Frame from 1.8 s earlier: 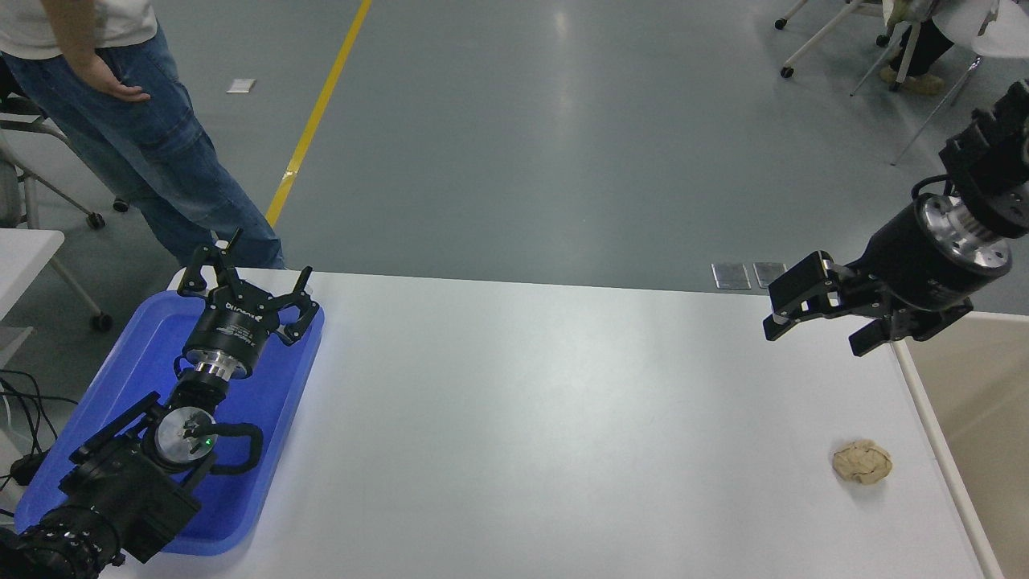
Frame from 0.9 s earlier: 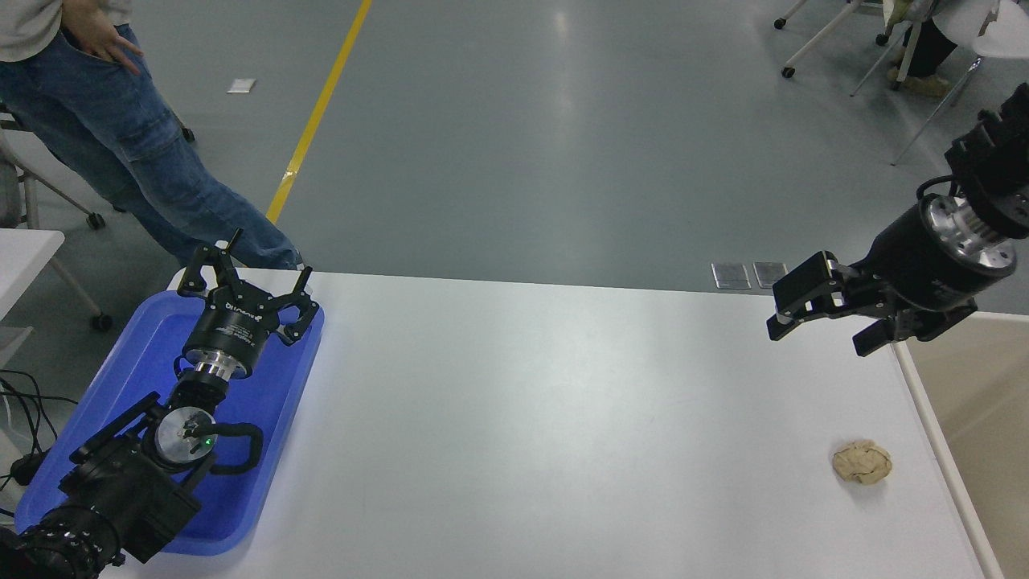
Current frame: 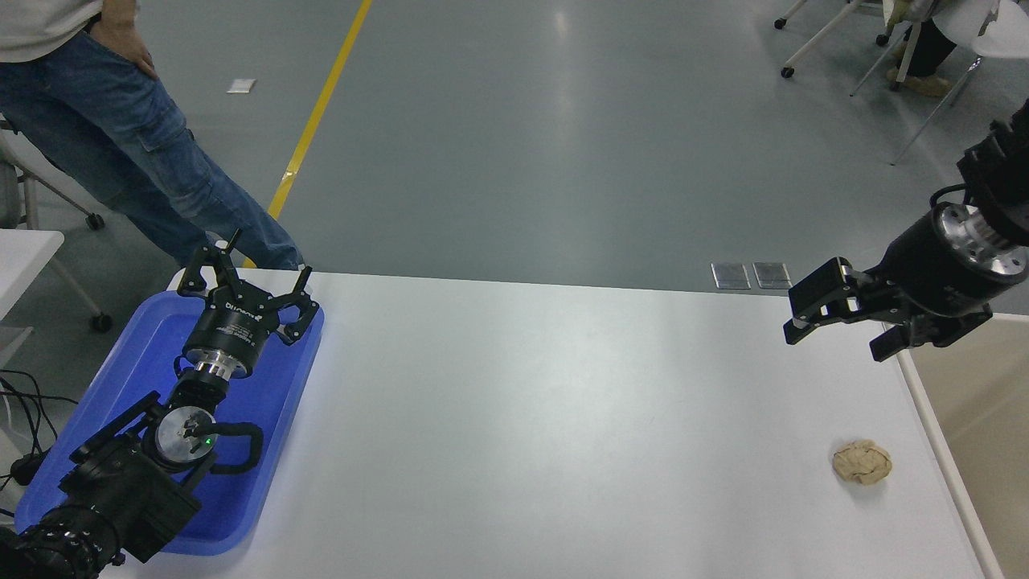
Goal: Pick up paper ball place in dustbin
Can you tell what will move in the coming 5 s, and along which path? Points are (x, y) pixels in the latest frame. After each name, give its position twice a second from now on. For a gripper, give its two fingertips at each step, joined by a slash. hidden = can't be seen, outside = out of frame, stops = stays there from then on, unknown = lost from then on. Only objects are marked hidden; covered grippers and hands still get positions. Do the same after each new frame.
crumpled brown paper ball: (862, 462) (862, 462) (862, 462) (862, 462) (862, 462) (862, 462) (862, 463) (860, 462) (868, 450) (896, 400) (945, 321)
robot's right gripper: (793, 334)/(873, 350) (825, 321)/(906, 340) (847, 331)/(926, 350) (870, 359)/(946, 375) (864, 404)/(937, 422) (856, 433)/(926, 453) (849, 437)/(916, 463) (843, 451)/(881, 464) (854, 451)/(864, 454) (886, 402)/(888, 402) (934, 304)/(936, 304)

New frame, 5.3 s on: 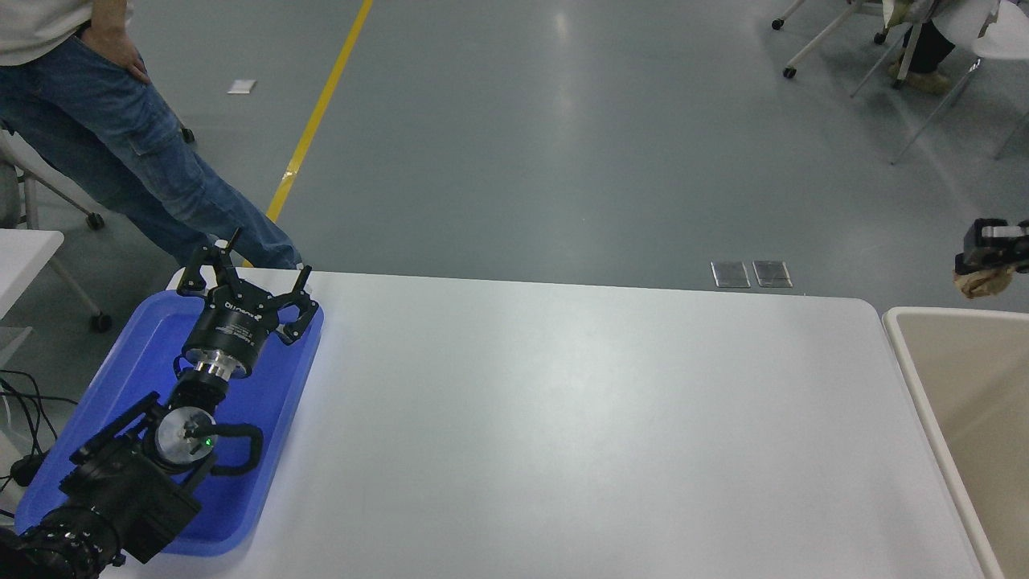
crumpled brown paper ball: (982, 275) (1016, 230) hidden hidden hidden hidden (1027, 423) (1020, 431) hidden hidden hidden
robot's right gripper: (973, 262)/(975, 262) (1012, 212)/(1014, 212) outside outside outside outside outside outside (1023, 396)/outside (1011, 280)/(1011, 341) (961, 148)/(920, 208)

